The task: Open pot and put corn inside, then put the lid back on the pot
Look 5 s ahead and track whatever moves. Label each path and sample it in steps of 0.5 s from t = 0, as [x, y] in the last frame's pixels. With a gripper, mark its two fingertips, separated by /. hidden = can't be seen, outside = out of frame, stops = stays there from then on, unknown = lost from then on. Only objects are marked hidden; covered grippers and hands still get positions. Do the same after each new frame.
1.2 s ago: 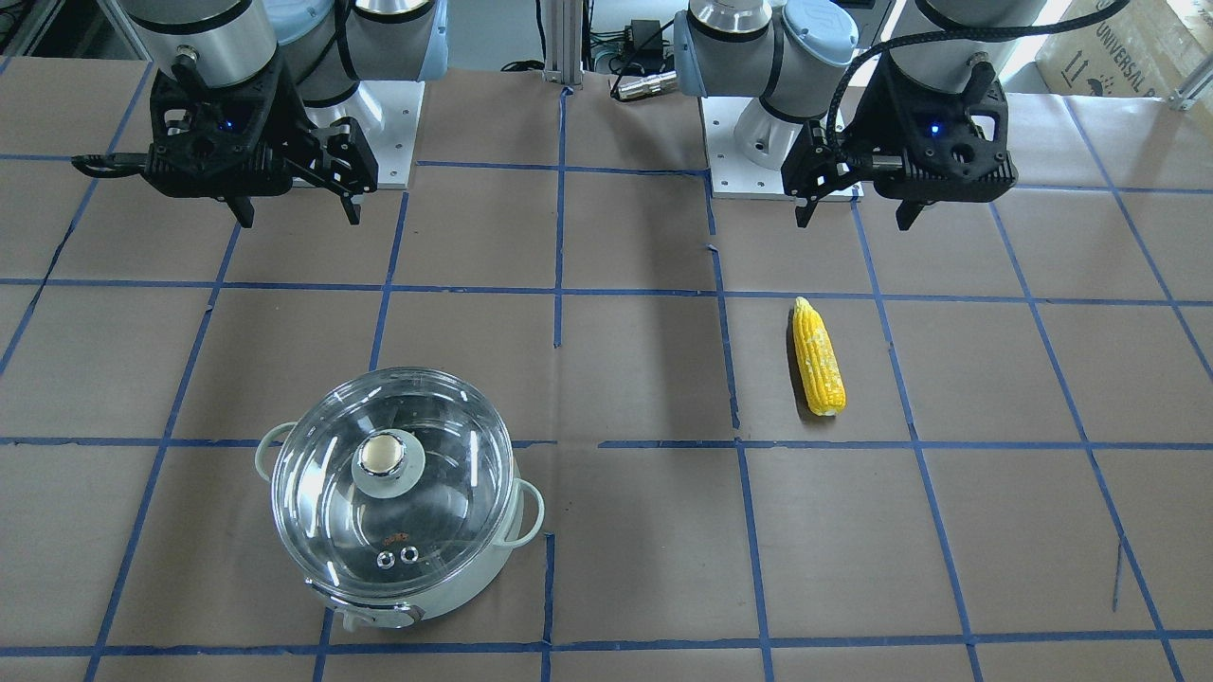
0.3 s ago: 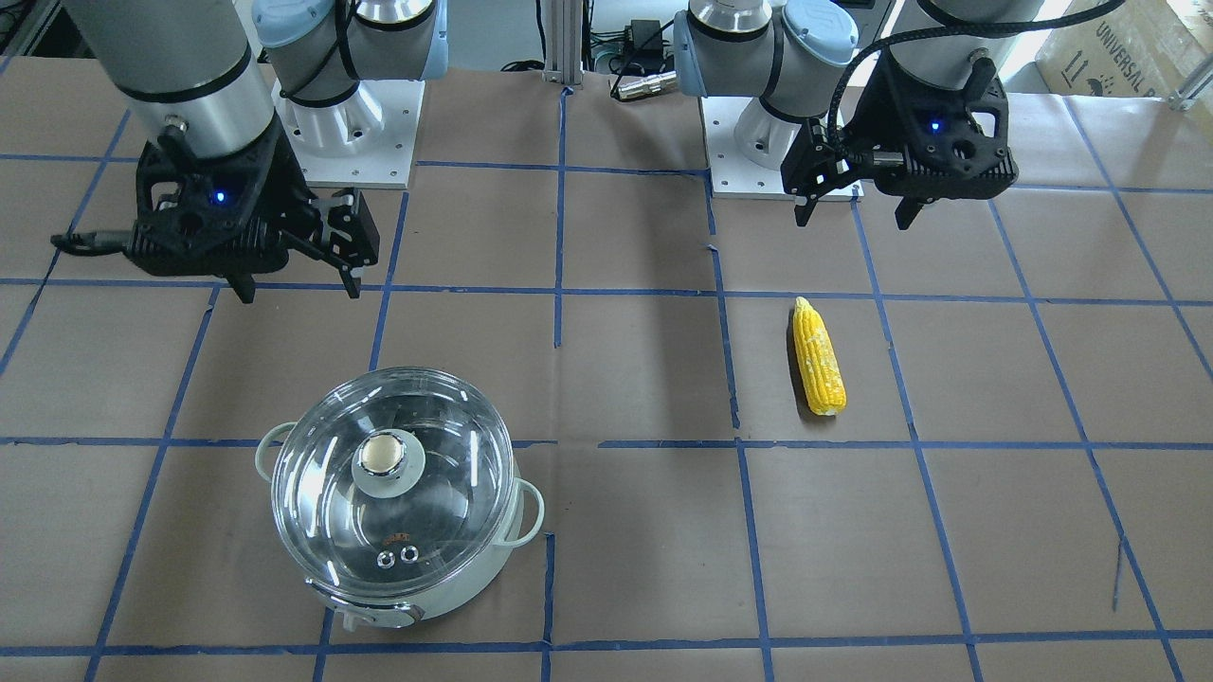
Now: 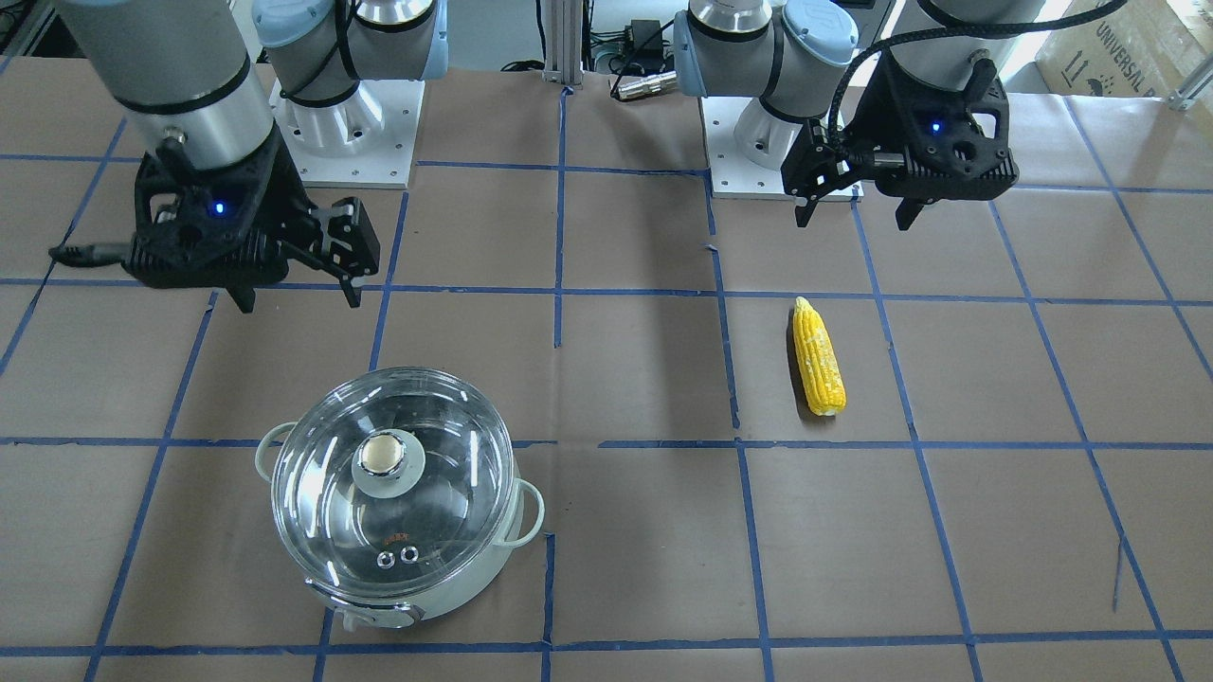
glass pot lid: [392, 481] [392, 481] [392, 481] [392, 481] [393, 480] [394, 478] [385, 451] [335, 339] [281, 220] stops
robot's left gripper: [896, 227]/[803, 224] [896, 227]/[804, 225] [896, 228]/[803, 225] [897, 228]/[804, 226] [897, 228]/[804, 225] [897, 229]/[804, 226] [899, 228]/[806, 225] [903, 241]/[813, 235] [909, 324]/[831, 316] [872, 361]/[803, 356] [851, 383]/[788, 380]
robot's right gripper: [368, 365]/[268, 372] [428, 464]/[333, 478] [436, 473]/[350, 486] [430, 469]/[349, 480] [423, 464]/[357, 473] [418, 463]/[364, 471] [404, 436]/[353, 443] [339, 283]/[281, 288] [300, 198]/[245, 199] stops

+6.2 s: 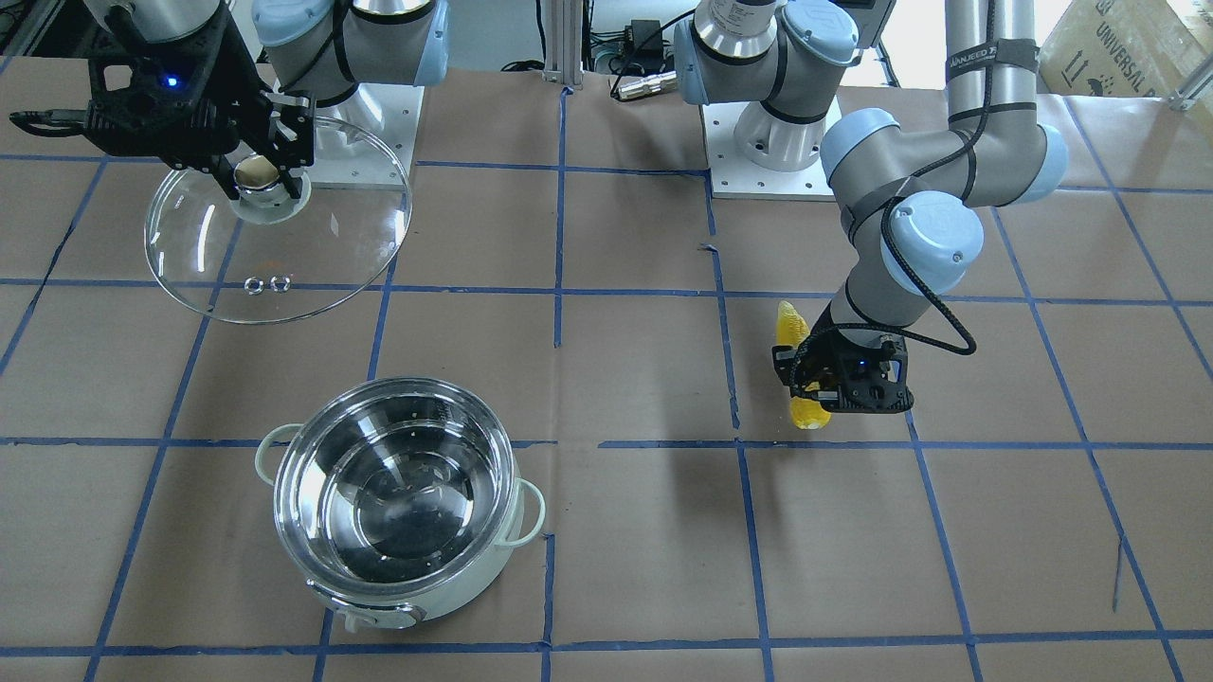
glass pot lid: [277, 220] [269, 216] [247, 208] [235, 198] [234, 189] [235, 189] [236, 189] [237, 189] [239, 189] [303, 285] [387, 409]
yellow corn cob: [800, 366] [715, 383] [623, 410] [543, 439] [477, 471] [428, 494] [401, 499] [386, 502] stops
robot's left gripper: [815, 393]/[797, 393] [718, 407]/[697, 407] [618, 434]/[594, 432] [560, 462]/[535, 459] [499, 495]/[475, 493] [441, 528]/[415, 527] [517, 486]/[436, 483] [685, 406]/[595, 400] [837, 321]/[751, 314] [915, 251]/[827, 250] [915, 246]/[825, 244]
robot's right gripper: [297, 197]/[243, 199] [295, 197]/[241, 198] [263, 193]/[207, 190] [257, 182]/[202, 178] [259, 175]/[204, 172] [259, 175]/[204, 172] [261, 175]/[206, 172] [261, 175]/[206, 173] [265, 176]/[210, 173] [344, 256]/[290, 261] [407, 387]/[352, 397]

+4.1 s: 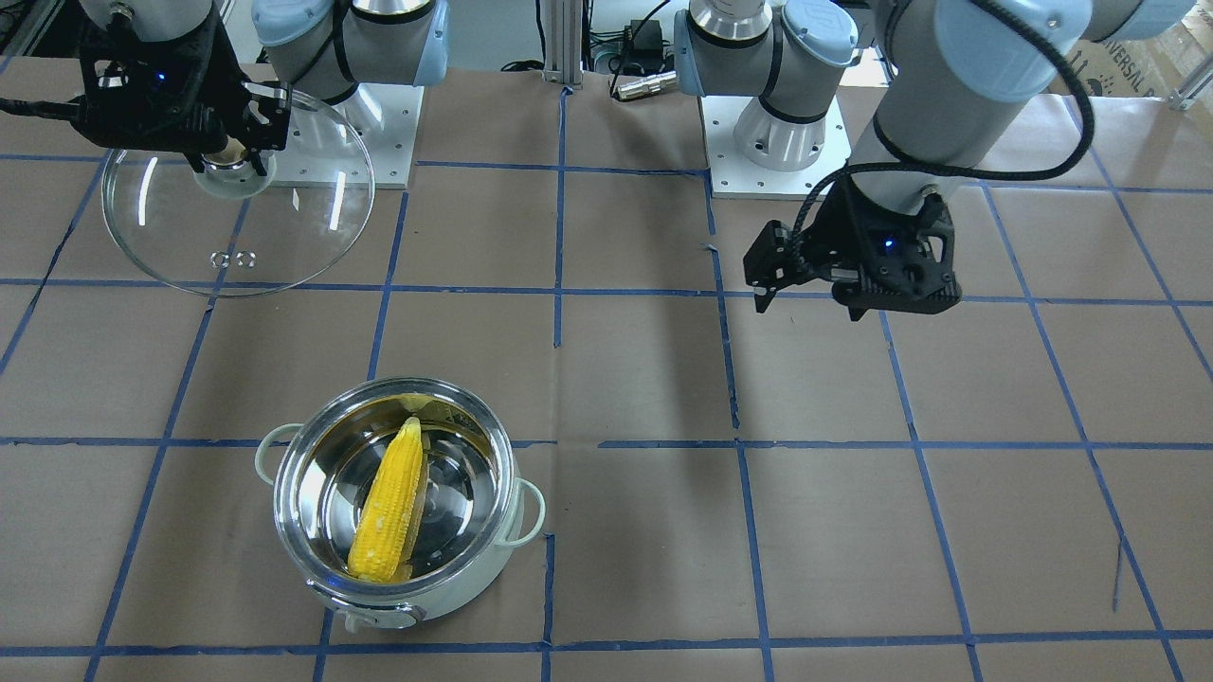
glass pot lid: [239, 189] [328, 321] [387, 417] [389, 442] [389, 455] [389, 467] stops
robot's left gripper: [867, 297]/[782, 292] [921, 248]/[832, 247] [914, 244]/[824, 241] [900, 246]/[807, 242] [898, 246]/[804, 243] [900, 229]/[803, 229] [885, 230]/[788, 228] [889, 242]/[791, 241] [893, 260]/[794, 259] stops
robot's right gripper: [279, 182]/[224, 181] [372, 296]/[318, 303] [409, 404]/[355, 414] [407, 421]/[354, 431] [407, 442]/[354, 452] [404, 455]/[353, 465] [400, 461]/[350, 471] [408, 450]/[359, 459] [398, 454]/[348, 463] stops

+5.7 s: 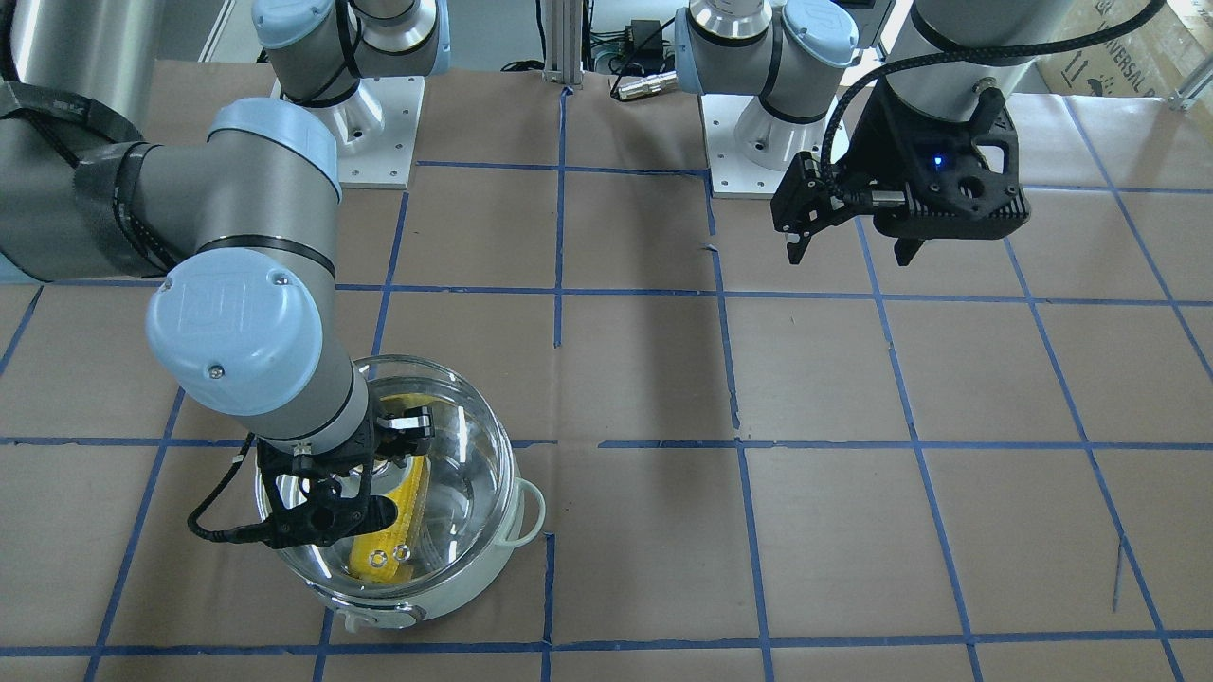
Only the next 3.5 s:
robot's right gripper: [402, 461]/[351, 469] [405, 459]/[355, 468] [412, 459]/[363, 468] [411, 462]/[362, 472] [409, 467]/[359, 476] [424, 473]/[347, 486] [423, 457]/[327, 470] [390, 324]/[289, 334]

